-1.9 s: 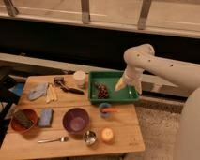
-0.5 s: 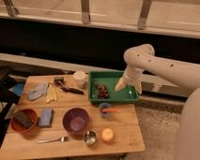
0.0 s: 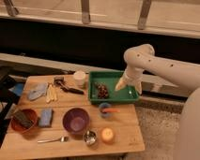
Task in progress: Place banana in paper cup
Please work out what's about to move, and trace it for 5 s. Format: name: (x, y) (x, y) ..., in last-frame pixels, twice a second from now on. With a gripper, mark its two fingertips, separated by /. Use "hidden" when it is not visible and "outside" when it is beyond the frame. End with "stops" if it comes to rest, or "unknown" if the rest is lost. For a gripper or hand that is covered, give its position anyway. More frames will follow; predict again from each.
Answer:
robot's right gripper: (119, 90)/(140, 92) (118, 88)/(139, 90) (101, 84)/(121, 85) (102, 84)/(122, 85) (93, 81)/(113, 83) (75, 78)/(95, 80) (76, 78)/(96, 80) (67, 82)/(87, 82) (42, 85)/(63, 84) (41, 85)/(63, 84) (33, 86)/(54, 83)

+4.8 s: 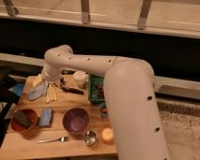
yellow banana peel: (52, 94) (52, 94) (52, 94) (52, 94) (52, 94) (52, 94) (51, 94) (49, 95) (50, 88) (53, 81) (61, 72)
robot's right gripper: (38, 86)/(60, 84) (28, 87)/(49, 81) (33, 90)/(53, 84) (37, 88)/(57, 84) (40, 90)/(60, 86) (43, 94)/(62, 91) (47, 96)/(56, 94) (51, 95)/(52, 94) (51, 89)/(52, 89) (55, 79)/(56, 79) (63, 70)/(65, 70)

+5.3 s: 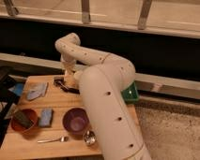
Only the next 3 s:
yellow banana peel: (68, 71) (76, 72) (79, 74) (77, 77) (78, 77) (79, 76) (81, 76)
robot's right gripper: (71, 69)/(72, 69) (81, 69)/(83, 69) (79, 74)/(82, 74) (72, 77)/(85, 77) (71, 75)/(89, 76) (73, 71)/(91, 72) (75, 66)/(94, 67)

